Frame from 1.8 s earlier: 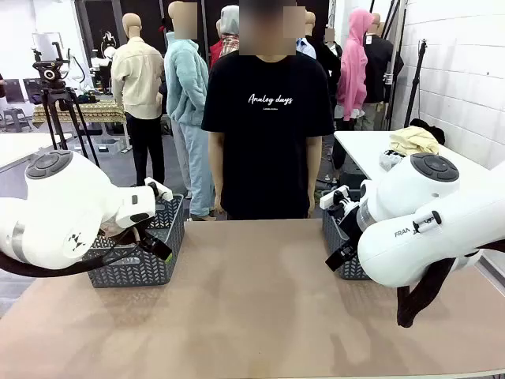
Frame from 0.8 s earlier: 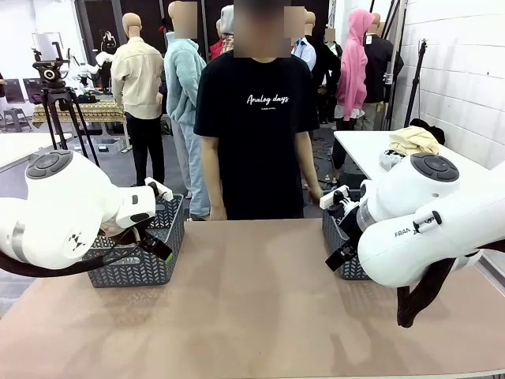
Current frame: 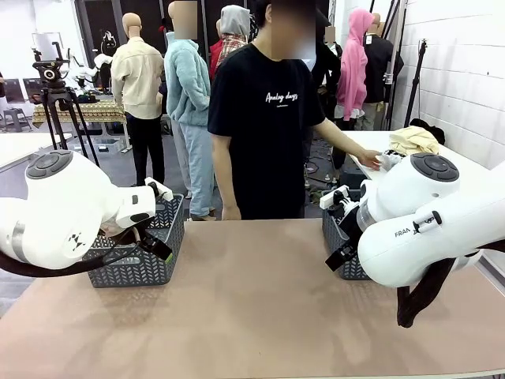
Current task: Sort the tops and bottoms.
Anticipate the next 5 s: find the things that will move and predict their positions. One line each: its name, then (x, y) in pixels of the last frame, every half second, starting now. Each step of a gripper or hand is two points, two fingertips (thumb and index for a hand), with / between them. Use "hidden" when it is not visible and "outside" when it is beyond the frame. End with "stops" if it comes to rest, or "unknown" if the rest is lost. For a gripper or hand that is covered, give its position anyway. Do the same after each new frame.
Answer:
translucent white plastic basket: (411, 161) (412, 160) (411, 156) (393, 141) (327, 145) (265, 154) (230, 174) (231, 203) (237, 235) (241, 233) (240, 228)
red garment with yellow print: hidden hidden (417, 153) (399, 138) (325, 141) (251, 146) (213, 156) (230, 183) (249, 225) stops
white garment with black print: (396, 160) (397, 159) (396, 153) (383, 137) (339, 142) (287, 154) (247, 180) (242, 221) (238, 262) (241, 259) (241, 258)
cream yellow garment: (414, 143) (415, 142) (414, 138) (394, 120) (331, 117) (272, 122) (246, 148) (252, 194) (248, 241) stops
hand on the left: (239, 223)/(234, 230) (244, 222)/(238, 228) (255, 212)/(249, 219) (281, 171)/(277, 182) (260, 146)/(263, 156) (228, 131)/(228, 143) (205, 133)/(194, 145) (227, 148)/(220, 156) (252, 175)/(252, 184) (253, 173)/(253, 181) (248, 165)/(245, 176)
hand on the right: (380, 153)/(381, 163) (383, 150)/(382, 163) (383, 142)/(380, 157) (372, 124)/(366, 137) (345, 125)/(342, 136) (307, 141)/(306, 154) (277, 167)/(273, 182) (278, 184)/(272, 198) (278, 209)/(274, 225) (287, 202)/(287, 220) (284, 196)/(284, 205)
robot's left gripper: (168, 258)/(143, 243) (168, 258)/(143, 243) (168, 258)/(143, 243) (168, 258)/(143, 243) (168, 258)/(143, 243) (169, 255)/(144, 240) (154, 213)/(127, 198) (95, 181)/(63, 171) (71, 159)/(39, 148) (87, 180)/(57, 171) (89, 186)/(60, 176)
robot's right gripper: (356, 251)/(331, 268) (356, 251)/(331, 268) (356, 251)/(331, 268) (356, 251)/(331, 268) (356, 251)/(331, 268) (357, 246)/(332, 263) (394, 195)/(364, 208) (447, 156)/(416, 164) (446, 165)/(421, 173) (434, 171)/(410, 181) (433, 172)/(409, 181)

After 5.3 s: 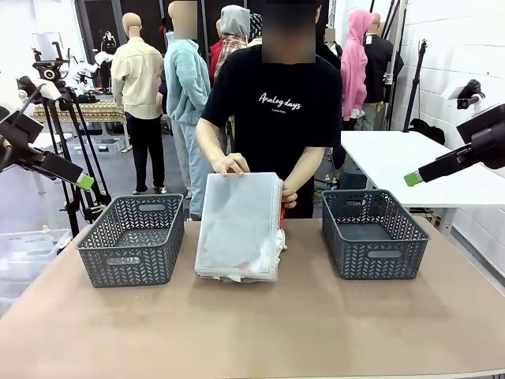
translucent white plastic basket: (240, 227) (238, 223) (223, 217) (229, 111) (331, 118) (376, 140) (404, 153) stops
hand on the left: (245, 163)/(241, 174) (238, 161)/(229, 171) (215, 151)/(204, 160) (177, 100)/(168, 102) (287, 103)/(290, 112) (259, 166)/(258, 174) (240, 205)/(236, 213) (238, 203)/(233, 211) (239, 198)/(234, 205) outside outside
hand on the right: (283, 192)/(282, 200) (278, 178)/(277, 187) (265, 204)/(270, 214) (305, 129)/(289, 165) (351, 129)/(353, 135) (364, 139)/(364, 153) (354, 162)/(353, 176) (324, 190)/(327, 196) (321, 194)/(324, 200) outside outside

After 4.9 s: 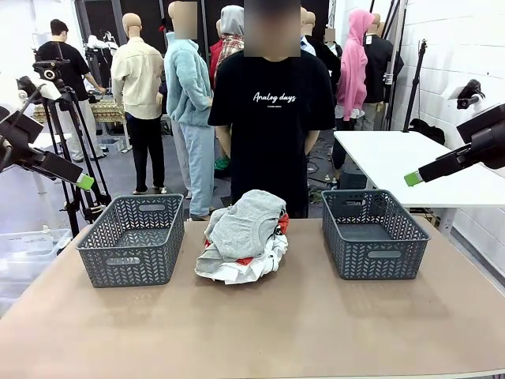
robot's left gripper: (89, 185)/(60, 176) (89, 185)/(60, 176) (89, 185)/(60, 176) (89, 185)/(60, 176) (89, 185)/(60, 176) (89, 185)/(60, 176) (90, 183)/(60, 174) (112, 173)/(84, 165) (168, 190)/(142, 182) (170, 188)/(143, 181) (212, 198)/(190, 189)

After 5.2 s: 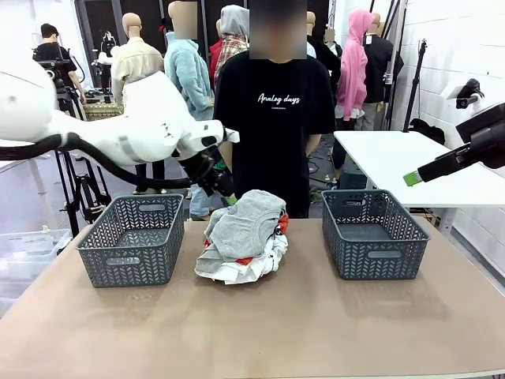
gray garment: (243, 228) (243, 228) (243, 228) (243, 228) (243, 228) (243, 228) (244, 227) (244, 221) (246, 198) (254, 180) (258, 173)
hand on the left: outside outside outside outside outside outside outside outside (229, 205)/(225, 213) (226, 206)/(222, 214) (213, 206)/(208, 211)
robot's left gripper: (232, 203)/(211, 194) (242, 208)/(223, 200) (247, 216)/(228, 208) (246, 219)/(231, 212) (241, 219)/(234, 216) (239, 217)/(238, 216) (239, 217)/(238, 217) (246, 202)/(245, 202) (255, 169)/(254, 168) (264, 146)/(263, 145) (267, 144)/(266, 143)

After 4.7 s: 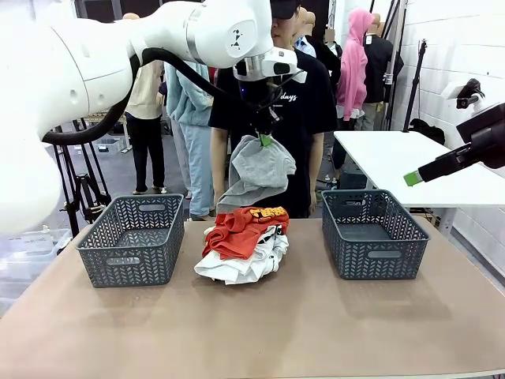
gray garment: (258, 173) (258, 173) (258, 174) (258, 174) (258, 174) (258, 174) (258, 174) (258, 174) (238, 145) (185, 158) (177, 165)
hand on the left: (224, 207)/(220, 214) (205, 205)/(200, 210) (197, 204)/(191, 207) (186, 198)/(178, 201) (143, 151)/(136, 156) (145, 145)/(136, 157) (156, 161)/(148, 179) (152, 163)/(144, 182) (147, 159)/(138, 178) (142, 157)/(132, 174) (140, 156)/(130, 175)
hand on the right: (309, 208)/(311, 214) (310, 208)/(311, 214) (310, 208)/(312, 214) (311, 208)/(312, 214) (313, 210)/(316, 215) (319, 209)/(321, 215) (322, 208)/(325, 214) (319, 209)/(321, 215) (314, 209)/(316, 215) stops
robot's left gripper: (266, 144)/(265, 143) (267, 145)/(266, 145) (267, 146)/(266, 145) (267, 146)/(266, 145) (267, 146)/(266, 145) (267, 146)/(266, 145) (267, 146)/(266, 145) (267, 146)/(266, 145) (247, 115)/(246, 114) (186, 122)/(184, 121) (182, 132)/(180, 132)

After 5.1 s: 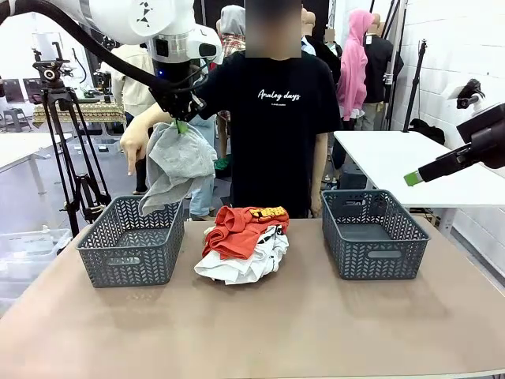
gray garment: (178, 165) (151, 178) (131, 189) (133, 217) (134, 230) (133, 238) (133, 246) stops
hand on the left: (140, 156)/(130, 175) (140, 156)/(130, 175) (157, 161)/(147, 177) (221, 197)/(216, 202) (229, 208)/(223, 216) stops
robot's left gripper: (183, 131)/(181, 130) (157, 146)/(156, 145) (129, 158)/(127, 158) (134, 187)/(133, 187) (133, 208)/(132, 208) (134, 213)/(127, 212) (140, 206)/(119, 203) (145, 205)/(114, 201) (146, 205)/(114, 201) (146, 205)/(114, 201) (131, 176)/(98, 170)

